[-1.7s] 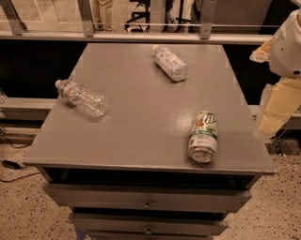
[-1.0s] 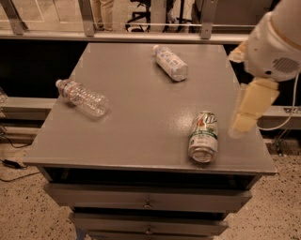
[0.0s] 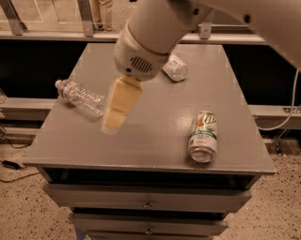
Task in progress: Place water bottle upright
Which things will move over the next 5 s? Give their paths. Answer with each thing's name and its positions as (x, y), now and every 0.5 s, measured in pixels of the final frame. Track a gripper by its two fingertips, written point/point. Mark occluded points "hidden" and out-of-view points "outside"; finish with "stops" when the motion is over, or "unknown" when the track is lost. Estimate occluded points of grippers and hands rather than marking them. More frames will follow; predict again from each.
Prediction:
clear plastic water bottle: (83, 98) (83, 98) (83, 98) (83, 98) (83, 98) (83, 98) (83, 98) (83, 98) (83, 94) (82, 86) (83, 75)
robot gripper: (108, 131)/(121, 55) (59, 124)/(85, 51) (48, 118)/(76, 51) (56, 114)/(81, 54) (63, 111)/(86, 57) (65, 112)/(94, 62) (65, 115)/(101, 67) (63, 113)/(95, 71) (66, 103)/(85, 75) (67, 94)/(77, 74) (67, 83)/(77, 63)

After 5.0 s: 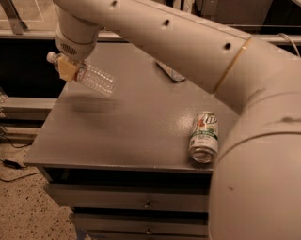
clear plastic water bottle: (83, 75) (81, 61) (80, 55) (86, 57) (93, 58) (101, 60) (108, 63) (115, 65) (119, 67) (121, 68) (123, 69)
robot gripper: (67, 83)/(77, 63) (63, 67)/(73, 48) (63, 60)/(71, 39) (69, 60)/(77, 39) (78, 60)/(86, 41) (87, 61)/(96, 43) (95, 62)/(105, 45) (102, 64)/(112, 47) (107, 66)/(118, 49) (109, 67)/(120, 51) (111, 69)/(123, 52)

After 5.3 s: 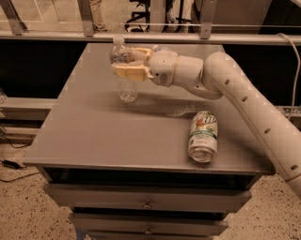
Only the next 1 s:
robot gripper: (113, 69)/(124, 53) (115, 74)/(129, 51) (118, 87)/(141, 46)

